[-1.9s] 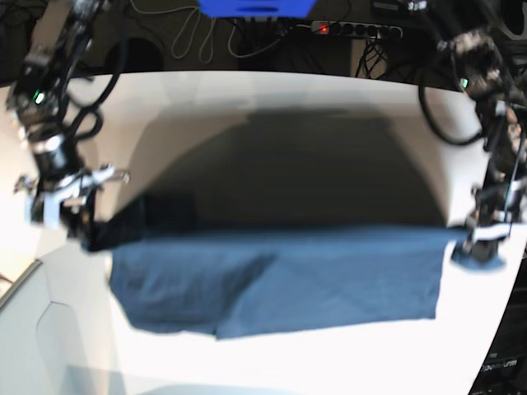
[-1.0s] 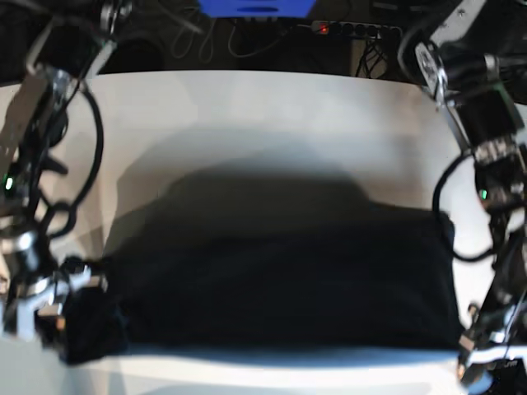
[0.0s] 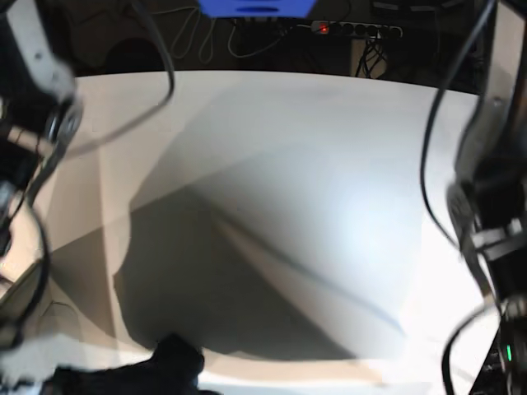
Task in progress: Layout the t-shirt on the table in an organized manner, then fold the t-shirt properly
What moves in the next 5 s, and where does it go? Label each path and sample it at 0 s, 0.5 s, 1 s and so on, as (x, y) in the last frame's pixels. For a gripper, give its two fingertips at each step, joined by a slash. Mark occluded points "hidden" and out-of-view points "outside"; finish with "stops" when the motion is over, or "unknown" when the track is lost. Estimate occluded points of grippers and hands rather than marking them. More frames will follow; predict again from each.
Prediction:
dark blue t-shirt: (181, 393) (266, 302) (282, 212) (278, 206) (277, 196) (277, 186) (277, 183) (261, 187) (247, 191) (244, 191) (241, 191)
robot's left gripper: outside (456, 283)/(455, 283) (468, 215)/(467, 216) (462, 172)/(461, 173) (459, 136)/(458, 137) (484, 119)/(476, 142) (496, 175)/(490, 200) (484, 175)/(481, 200) (460, 195)/(454, 220) (416, 207)/(402, 229) (419, 234)/(397, 251)
robot's right gripper: outside (109, 265)/(105, 265) (110, 176)/(107, 176) (116, 147)/(113, 147) (125, 128)/(117, 128) (86, 163)/(64, 162) (137, 247)/(136, 247) (137, 245)/(136, 245) (84, 253)/(83, 253) (82, 258)/(81, 258) (72, 234)/(71, 234)

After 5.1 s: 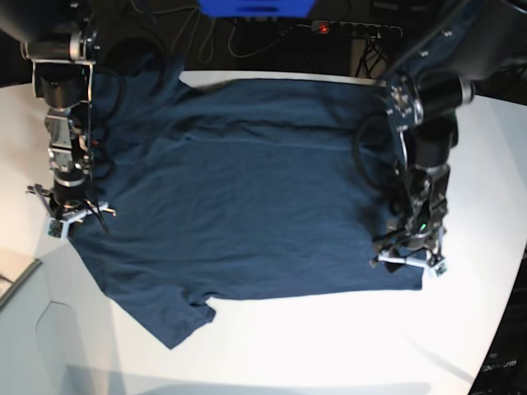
dark blue t-shirt: (240, 191) (239, 192) (239, 193) (239, 193) (239, 196) (249, 209) (252, 209) (255, 209) stops
robot's left gripper: (417, 244)/(395, 260) (437, 315)/(412, 329) (452, 260)/(425, 273) (433, 227)/(409, 238) (419, 249)/(418, 249) (427, 319)/(426, 320) (440, 282)/(414, 296) (469, 217)/(446, 233) (490, 157)/(469, 174) (473, 145)/(452, 160) (464, 149)/(464, 150)
robot's right gripper: (70, 237)/(69, 236) (70, 218)/(69, 218) (71, 216)/(70, 216) (74, 211)/(73, 211) (73, 217)/(72, 217) (76, 217)/(75, 217) (75, 218)/(74, 218) (84, 183)/(83, 182) (109, 147)/(96, 146) (116, 109)/(100, 108) (124, 105)/(106, 104)

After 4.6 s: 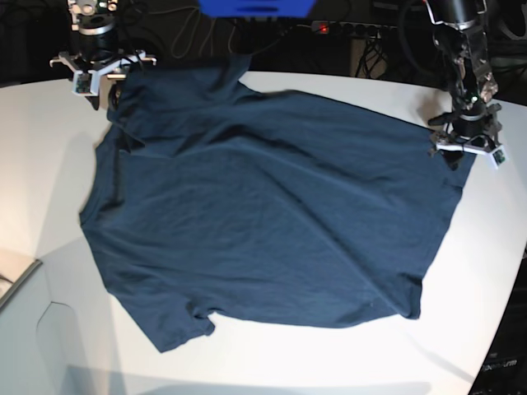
dark blue t-shirt: (259, 207) (259, 207) (259, 207) (259, 206) (258, 202) (257, 196) (262, 188) (265, 187) (263, 202) (260, 217) (259, 224)
robot's left gripper: (473, 145)/(452, 160) (464, 149)/(464, 150) (464, 149)/(463, 150) (464, 149)/(463, 150) (454, 132)/(453, 132) (458, 116)/(457, 117) (484, 112)/(484, 113) (489, 112)/(489, 112) (504, 149)/(503, 150) (491, 194)/(490, 195) (479, 208)/(479, 209)
robot's right gripper: (116, 108)/(100, 107) (128, 100)/(109, 98) (146, 81)/(121, 78) (151, 80)/(139, 79) (129, 93)/(128, 93) (105, 81)/(104, 81) (131, 64)/(129, 64) (115, 68)/(114, 68) (119, 117)/(118, 117) (126, 194)/(125, 194) (128, 211)/(127, 211)

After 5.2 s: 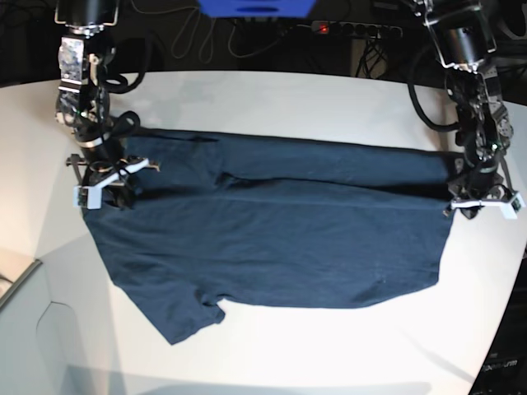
dark blue t-shirt: (259, 224) (259, 224) (259, 224) (261, 221) (262, 219) (262, 218) (262, 216) (258, 204) (252, 189) (250, 181) (249, 177)
robot's left gripper: (475, 208)/(468, 215) (478, 164)/(456, 185) (469, 166)/(451, 183) (465, 172)/(464, 173) (476, 177)/(475, 178) (485, 214)/(484, 215) (476, 184)/(474, 185) (462, 127)/(461, 128) (462, 126)/(461, 127) (462, 127)/(461, 127) (482, 132)/(468, 144)
robot's right gripper: (131, 205)/(128, 204) (114, 191)/(94, 190) (116, 147)/(90, 146) (106, 130)/(93, 129) (91, 139)/(89, 139) (75, 209)/(73, 209) (63, 177)/(61, 177) (45, 162)/(43, 162) (56, 112)/(55, 112) (64, 90)/(62, 90) (54, 95)/(38, 94)

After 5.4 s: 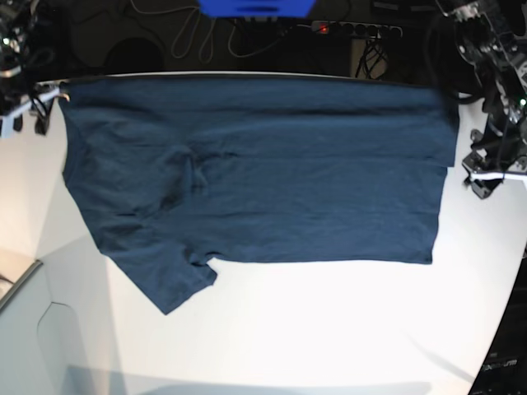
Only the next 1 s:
robot's left gripper: (493, 180)/(479, 193) (488, 208)/(469, 235) (471, 227)/(447, 247)
robot's right gripper: (47, 135)/(26, 132) (92, 245)/(71, 243) (107, 239)/(88, 235)

